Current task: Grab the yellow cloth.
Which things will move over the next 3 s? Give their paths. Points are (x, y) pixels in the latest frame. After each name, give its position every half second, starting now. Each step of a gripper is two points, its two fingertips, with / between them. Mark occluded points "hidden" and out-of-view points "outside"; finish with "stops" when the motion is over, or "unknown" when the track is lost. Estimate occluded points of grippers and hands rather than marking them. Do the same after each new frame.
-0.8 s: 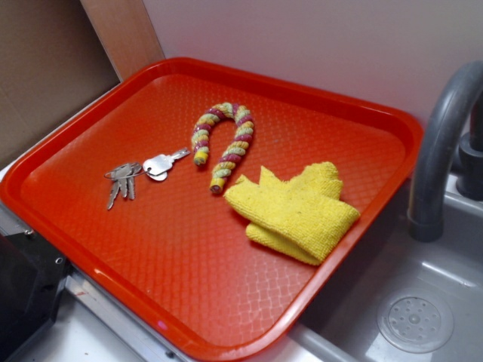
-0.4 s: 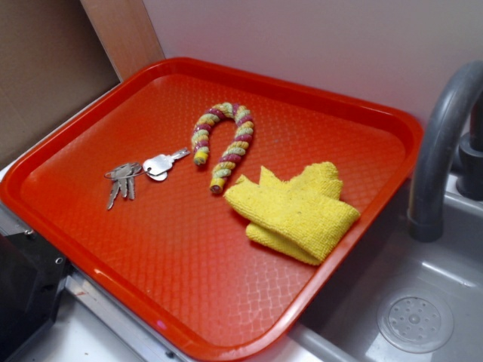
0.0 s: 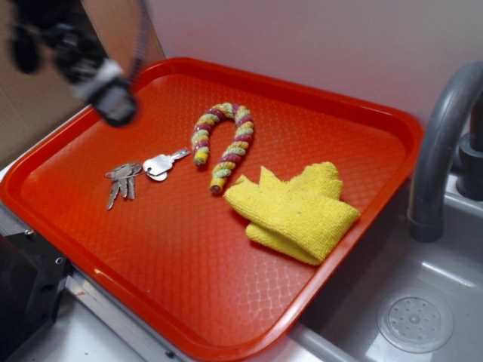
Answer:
yellow cloth: (294, 213) (294, 213) (294, 213) (300, 213) (310, 210) (258, 180) (136, 110)
black robot gripper: (122, 122)/(117, 84) (175, 161)/(170, 118) (228, 199)/(223, 151) (276, 247)/(279, 186) (310, 271)/(315, 211) (258, 222)/(261, 192) (148, 123)/(149, 106)

